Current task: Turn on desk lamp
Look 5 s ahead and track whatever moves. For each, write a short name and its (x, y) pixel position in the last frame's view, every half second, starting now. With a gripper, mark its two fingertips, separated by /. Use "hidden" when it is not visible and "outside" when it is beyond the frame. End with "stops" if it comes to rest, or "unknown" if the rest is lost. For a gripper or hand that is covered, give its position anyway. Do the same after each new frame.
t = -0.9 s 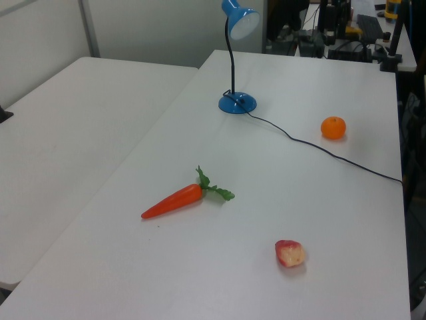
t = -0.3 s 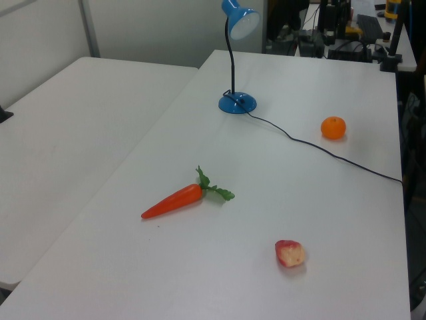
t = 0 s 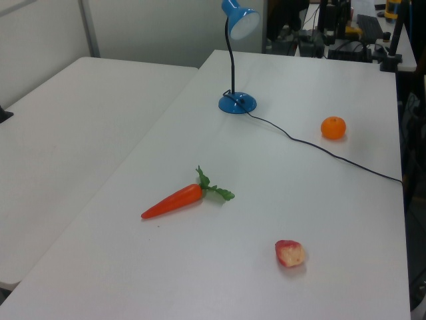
gripper: (341, 37)/(331, 44) (339, 41)/(333, 45) (332, 43)/(332, 43) (322, 41)/(322, 41) (301, 48)/(301, 48) (286, 62)/(286, 62) (265, 79)/(265, 80) (258, 83)/(258, 83) (252, 91)/(252, 91) (247, 94)/(247, 94) (243, 96)/(243, 96)

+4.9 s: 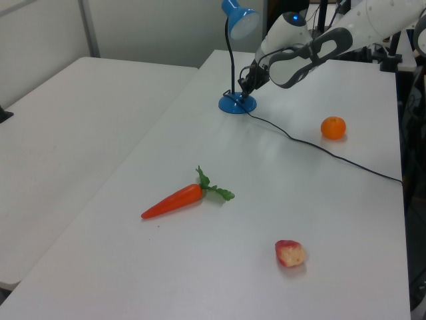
gripper: (244, 96)/(244, 96) (242, 98)/(241, 98) (241, 98)/(241, 99) (238, 98)/(238, 98) (237, 98)/(237, 98) (240, 94)/(240, 94) (254, 91)/(254, 91) (283, 79)/(282, 80) (295, 66)/(285, 72) (308, 50)/(297, 56) (314, 50)/(304, 56)

